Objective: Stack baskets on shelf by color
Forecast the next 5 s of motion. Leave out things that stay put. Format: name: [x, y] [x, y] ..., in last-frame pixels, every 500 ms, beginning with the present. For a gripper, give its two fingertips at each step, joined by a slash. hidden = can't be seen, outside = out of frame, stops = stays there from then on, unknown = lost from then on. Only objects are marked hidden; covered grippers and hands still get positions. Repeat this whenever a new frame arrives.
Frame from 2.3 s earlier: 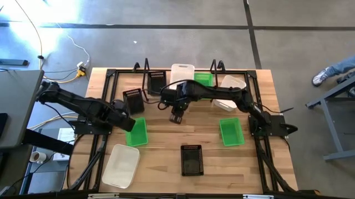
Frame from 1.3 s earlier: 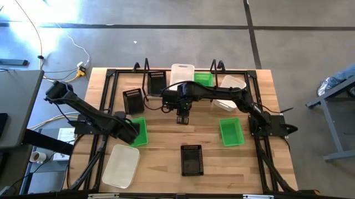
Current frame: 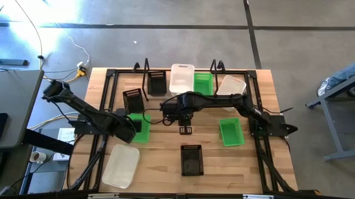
green plastic basket: [139, 128] [141, 123] [144, 115] [152, 117] [160, 118] [163, 117] [164, 117] [165, 116] [166, 115] [168, 116] [170, 120]
robot's left gripper: [131, 125]/[131, 125] [134, 117]/[134, 117] [137, 109]/[137, 109] [146, 112]/[146, 112] [154, 115]/[154, 115] [155, 114]/[155, 114] [157, 113]/[157, 113] [157, 111]/[157, 111] [160, 112]/[160, 112] [159, 113]/[161, 113] [158, 117]/[162, 119]
robot's right gripper: [183, 122]/[183, 118] [162, 132]/[162, 127] [157, 142]/[156, 137] [158, 141]/[157, 136] [162, 137]/[161, 133] [166, 134]/[165, 129] [165, 134]/[164, 129] [165, 136]/[165, 131] [171, 132]/[171, 129] [172, 130]/[172, 130] [174, 130]/[174, 130]

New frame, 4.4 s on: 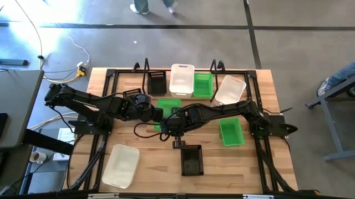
green plastic basket: [168, 115] [170, 119] [173, 123] [177, 122] [184, 105] [189, 87] [191, 77] [194, 76] [198, 78] [202, 79] [203, 80]
robot's left gripper: [159, 112]/[160, 112] [158, 116]/[162, 118] [156, 116]/[159, 119] [155, 111]/[157, 114] [151, 104]/[153, 107] [150, 99]/[152, 103] [149, 94]/[152, 98] [148, 93]/[151, 96] stops
robot's right gripper: [172, 130]/[172, 130] [173, 130]/[173, 130] [175, 135]/[175, 135] [178, 137]/[178, 137] [188, 120]/[188, 120] [192, 101]/[192, 101] [193, 91]/[193, 91] [194, 89]/[194, 89] [208, 84]/[208, 84] [206, 90]/[206, 90] [207, 93]/[207, 93]

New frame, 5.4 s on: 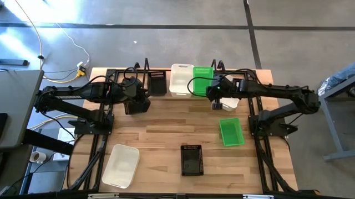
robot's left gripper: [148, 91]/[151, 94] [148, 90]/[151, 94] [148, 91]/[151, 94] [148, 91]/[151, 94] [148, 93]/[151, 96] [145, 110]/[147, 114] [143, 123]/[144, 128] stops
robot's right gripper: [207, 92]/[207, 92] [207, 92]/[207, 92] [207, 91]/[207, 90] [207, 91]/[207, 88] [203, 102]/[204, 98] [202, 124]/[203, 121] [205, 142]/[208, 141] [203, 153]/[205, 151] [201, 155]/[204, 154] [200, 153]/[202, 152] [194, 148]/[194, 148]

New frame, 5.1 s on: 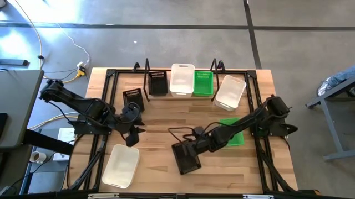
black plastic basket: [186, 157] [177, 140] [171, 127] [168, 122] [166, 119] [164, 117] [163, 115] [162, 113] [158, 98] [156, 84] [158, 82]
robot's left gripper: [145, 126]/[145, 131] [150, 130]/[150, 138] [158, 136]/[157, 143] [162, 136]/[161, 143] [162, 131]/[161, 138] [161, 127]/[160, 134] [162, 129]/[162, 129] [160, 127]/[160, 128] [158, 112]/[158, 112] [156, 96]/[156, 96] [158, 91]/[158, 91]
robot's right gripper: [192, 146]/[192, 146] [183, 126]/[183, 126] [180, 118]/[180, 118] [175, 113]/[175, 113] [173, 111]/[173, 111] [170, 108]/[170, 108] [171, 108]/[171, 108] [171, 105]/[175, 103] [181, 93]/[185, 90] [197, 77]/[200, 73] [201, 70]/[204, 66]

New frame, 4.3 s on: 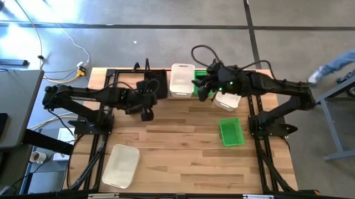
robot's left gripper: [157, 99]/[157, 99] [158, 92]/[158, 92] [158, 91]/[158, 91] [158, 92]/[158, 92] [158, 92]/[158, 92] [158, 90]/[158, 93] [159, 86]/[159, 91] [158, 85]/[159, 90] [158, 85]/[159, 90] [157, 80]/[159, 84] [155, 84]/[155, 88]
robot's right gripper: [192, 81]/[195, 78] [200, 72]/[204, 68] [201, 69]/[204, 65] [201, 68]/[205, 64] [201, 68]/[205, 64] [201, 68]/[205, 64] [203, 72]/[207, 68] [204, 72]/[207, 69] [204, 73]/[207, 69] [216, 89]/[219, 86] [228, 99]/[232, 96]

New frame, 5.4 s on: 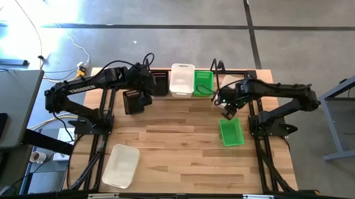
white plastic basket: [230, 93] [230, 93] [231, 93] [232, 93] [234, 91] [239, 78] [246, 63] [231, 40] [198, 49] [187, 67] [185, 70]
robot's left gripper: [155, 85]/[156, 90] [155, 85]/[156, 90] [155, 85]/[156, 90] [155, 85]/[156, 89] [155, 85]/[156, 89] [155, 85]/[156, 89] [155, 85]/[156, 89] [148, 88]/[150, 92] [144, 90]/[146, 94] stops
robot's right gripper: [229, 109]/[234, 103] [227, 113]/[230, 107] [227, 113]/[231, 108] [230, 112]/[232, 110] [229, 109]/[229, 109] [233, 102]/[233, 102] [233, 82]/[233, 82] [220, 60]/[220, 60] [201, 72]/[201, 72] [192, 89]/[192, 89] [189, 91]/[189, 91]

